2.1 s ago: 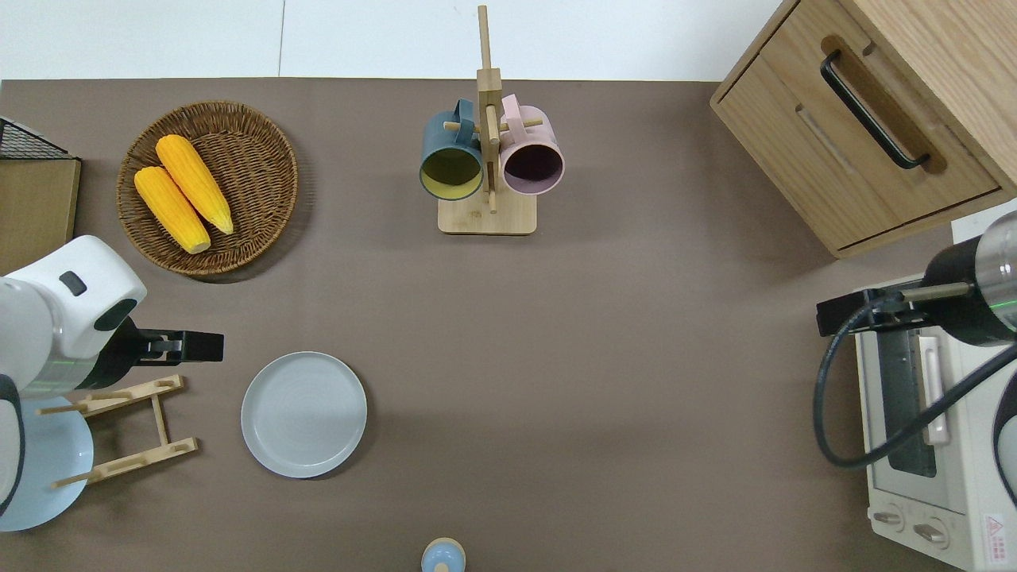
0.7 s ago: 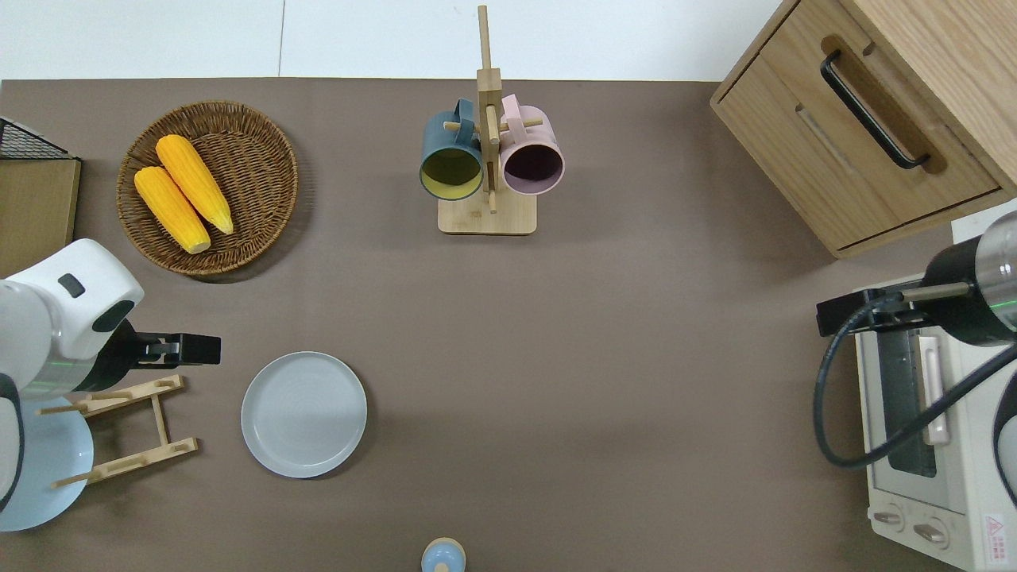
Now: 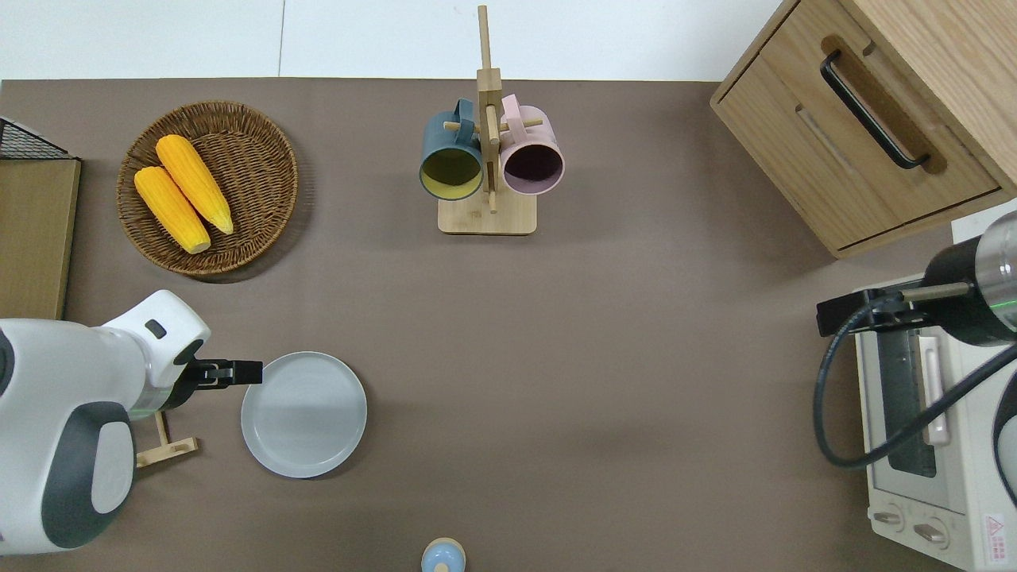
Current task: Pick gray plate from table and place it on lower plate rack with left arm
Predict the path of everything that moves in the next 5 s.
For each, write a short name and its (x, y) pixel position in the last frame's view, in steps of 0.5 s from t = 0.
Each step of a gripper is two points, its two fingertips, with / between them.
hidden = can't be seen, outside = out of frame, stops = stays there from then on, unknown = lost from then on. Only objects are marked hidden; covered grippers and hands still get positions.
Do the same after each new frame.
gray plate: (303, 415) (303, 415) (303, 415) (303, 415) (303, 415) (309, 408) (311, 402) (308, 400) (304, 398) (291, 398) (270, 398)
robot's left gripper: (254, 376)/(188, 380) (270, 389)/(208, 393) (277, 396)/(218, 400) (285, 393)/(228, 396) (291, 390)/(236, 394) (280, 389)/(252, 390) (271, 390)/(262, 390) (269, 392)/(261, 392) (252, 400)/(245, 401) (233, 402)/(231, 403) (202, 402)/(199, 402)

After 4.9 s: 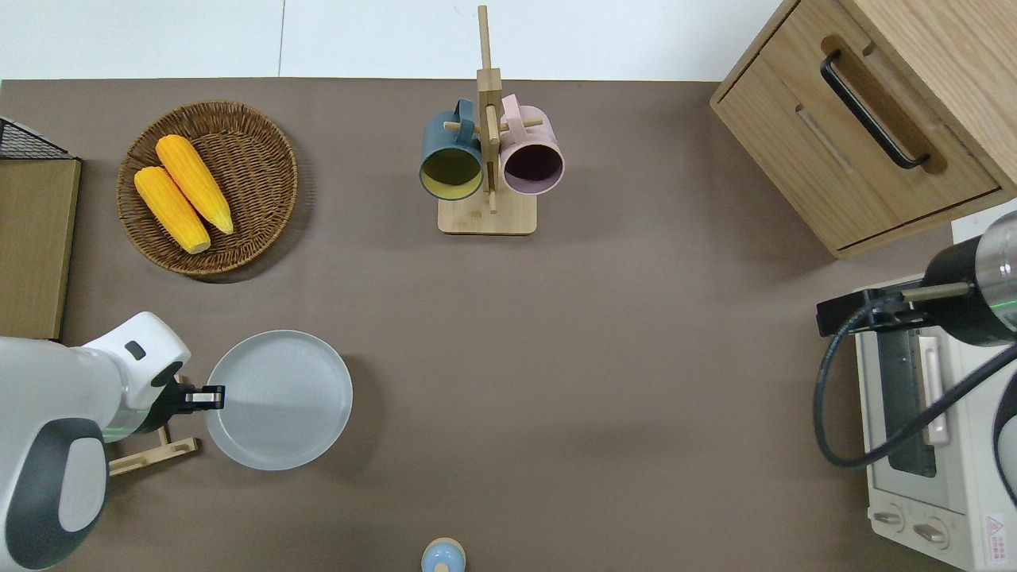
gray plate: (280, 399) (233, 399) (157, 409) (109, 428) (73, 442) hidden hidden hidden hidden hidden hidden
robot's left gripper: (212, 403)/(210, 403) (161, 401)/(159, 401) (75, 404)/(72, 404) (21, 410)/(17, 409) outside outside outside (14, 467)/(10, 467) (33, 463)/(30, 464) (34, 458)/(31, 459) (43, 452)/(40, 452)

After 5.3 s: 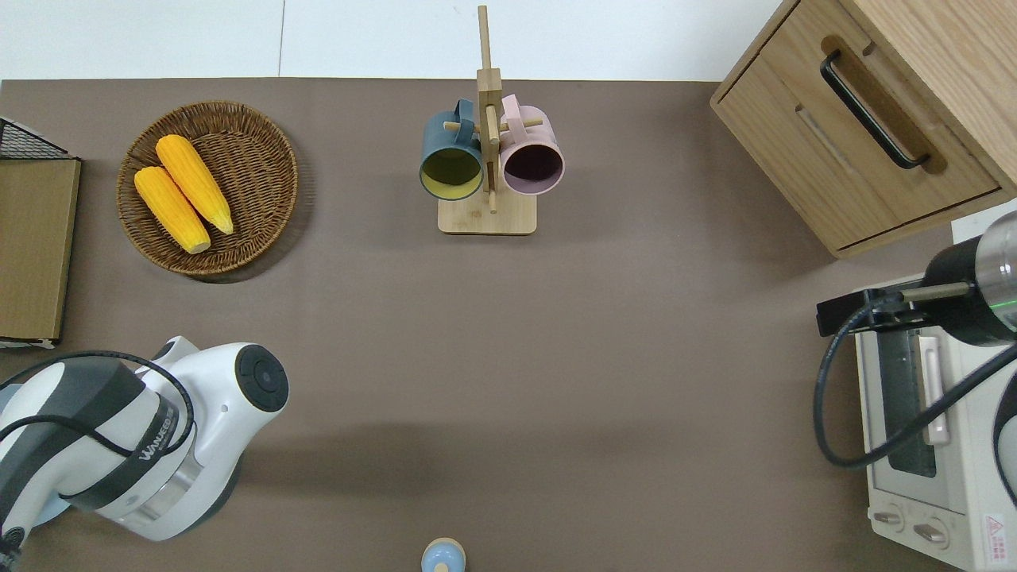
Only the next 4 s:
robot's left gripper: (46, 450)/(43, 450) (73, 440)/(6, 452) (80, 408)/outside (156, 391)/(62, 405) (197, 387)/(115, 395) (202, 362)/(122, 360) (207, 359)/(127, 354) (204, 348)/(125, 345) (196, 349)/(114, 346)

